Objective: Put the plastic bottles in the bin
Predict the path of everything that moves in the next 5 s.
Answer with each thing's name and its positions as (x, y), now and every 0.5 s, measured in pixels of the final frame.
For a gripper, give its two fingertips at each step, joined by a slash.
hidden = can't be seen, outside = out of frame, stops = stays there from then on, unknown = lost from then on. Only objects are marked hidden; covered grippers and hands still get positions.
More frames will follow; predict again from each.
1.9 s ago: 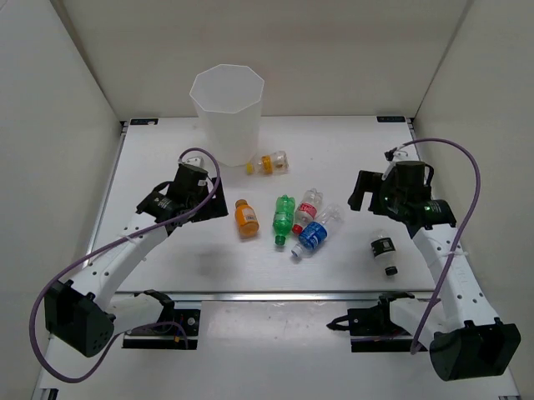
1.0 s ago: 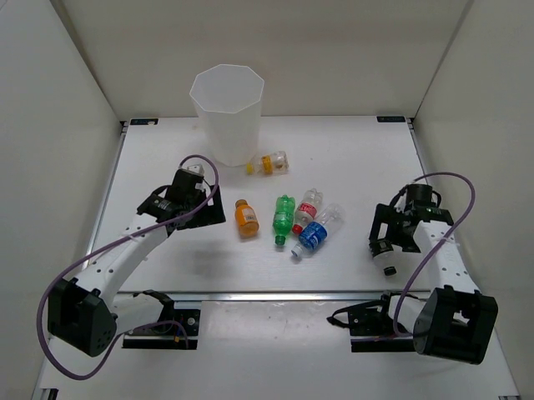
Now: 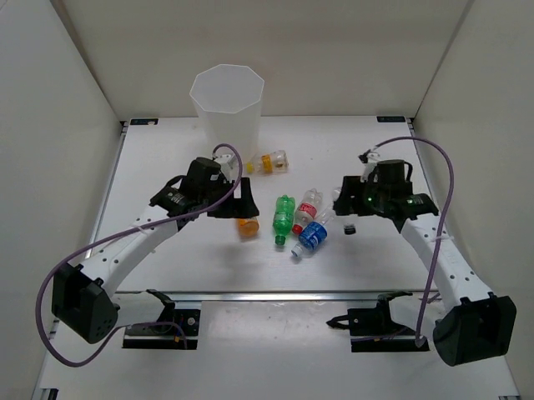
clear bottle with black label: (344, 209) (301, 183) (286, 185) (266, 166) (231, 78) (220, 70) hidden hidden hidden hidden hidden
clear bottle with blue label: (318, 231) (318, 231) (318, 231) (318, 231) (318, 231) (318, 231) (318, 232) (318, 234) (321, 228) (307, 212) (291, 212)
robot's left gripper: (234, 211)/(258, 212) (269, 203)/(290, 211) (277, 202)/(287, 206) (266, 196)/(277, 199) (233, 85)/(247, 84) (211, 92)/(234, 84) (234, 85)/(263, 85) (234, 186)/(259, 190) (271, 218)/(291, 229) (292, 213)/(312, 225) (287, 210)/(304, 219)
robot's right gripper: (335, 207)/(353, 206) (286, 179)/(293, 185) (275, 181)/(278, 191) (285, 167)/(291, 183) (325, 161)/(347, 174) (332, 192)/(360, 204) (320, 206)/(347, 219) (320, 218)/(342, 231) (331, 207)/(343, 214) (306, 191)/(317, 198) (295, 184)/(306, 192)

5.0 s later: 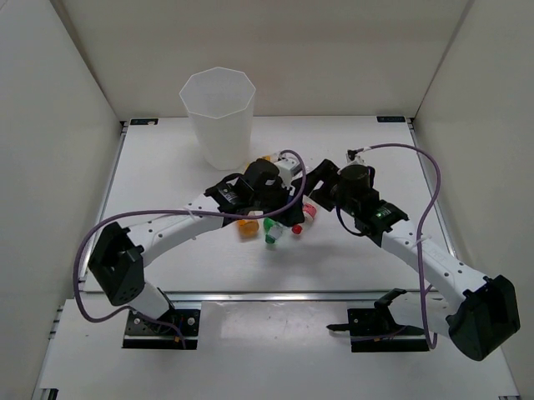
clear bottle with blue label: (290, 212) (237, 99) (223, 92) hidden hidden hidden hidden hidden hidden hidden hidden
orange bottle: (246, 218) (246, 218) (246, 218) (246, 218) (246, 218) (246, 218) (240, 195) (228, 134) (218, 104) hidden hidden
robot's left gripper: (286, 209)/(303, 218) (230, 109)/(253, 109) (204, 77)/(231, 71) (213, 98)/(243, 95) (213, 210)/(240, 206) (234, 222)/(256, 216) (236, 217)/(254, 214) (221, 107)/(244, 105) (200, 98)/(227, 93) (229, 106)/(260, 105) (264, 192)/(290, 196)
robot's right gripper: (294, 183)/(307, 192) (320, 163)/(344, 176) (335, 188)/(365, 196) (340, 188)/(372, 193) (338, 218)/(369, 219) (338, 225)/(369, 226) (335, 228)/(365, 230) (318, 208)/(348, 204) (310, 198)/(340, 193) (325, 205)/(357, 203) (379, 215)/(413, 224)

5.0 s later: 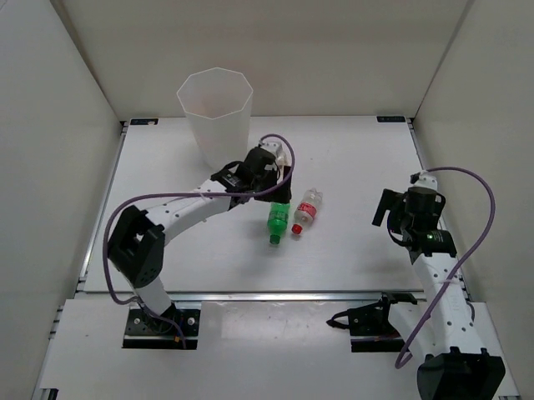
green bottle: (278, 218) (277, 215) (268, 140) (223, 57) (216, 106) (214, 110) (214, 110) (214, 110) hidden (214, 110) hidden
clear bottle with red label: (307, 211) (307, 211) (307, 211) (307, 211) (307, 211) (307, 211) (308, 210) (315, 203) (258, 102) (210, 95) hidden
robot's left gripper: (265, 192)/(290, 196) (267, 222)/(290, 226) (260, 188)/(280, 192) (208, 60)/(232, 57) (216, 83)/(244, 80) (285, 179)/(308, 187) (300, 208)/(323, 217) (305, 208)/(323, 215) (263, 114)/(284, 117) (193, 75)/(222, 70) (225, 77)/(254, 79)
robot's right gripper: (379, 215)/(413, 224) (379, 217)/(412, 225) (379, 212)/(412, 220) (382, 207)/(416, 214) (379, 203)/(413, 208) (382, 216)/(415, 224) (377, 227)/(410, 236) (375, 225)/(407, 234) (375, 218)/(406, 227) (356, 195)/(387, 200) (345, 185)/(376, 188)

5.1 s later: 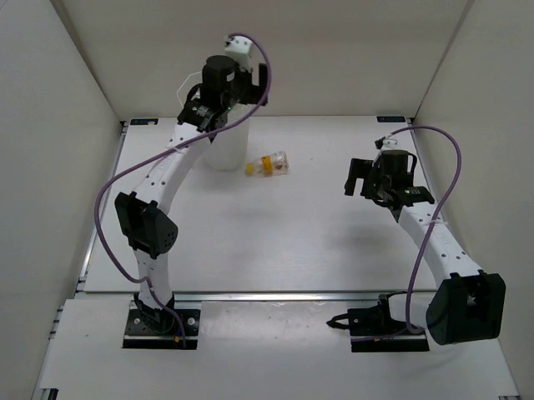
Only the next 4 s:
clear bottle with yellow cap: (268, 164) (268, 164) (266, 165) (267, 163) (272, 144) (205, 77) (231, 101) stops
robot's left gripper: (240, 81)/(269, 87) (279, 144)/(296, 158) (267, 152)/(284, 165) (268, 169)/(281, 179) (277, 131)/(294, 142) (191, 58)/(214, 54) (199, 82)/(227, 75) (176, 195)/(203, 186) (166, 231)/(193, 221)
robot's right gripper: (347, 185)/(377, 188) (355, 200)/(384, 206) (352, 204)/(380, 213) (357, 201)/(384, 212) (352, 200)/(381, 209) (350, 201)/(380, 208) (355, 198)/(385, 203) (347, 201)/(377, 204) (354, 221)/(386, 226)

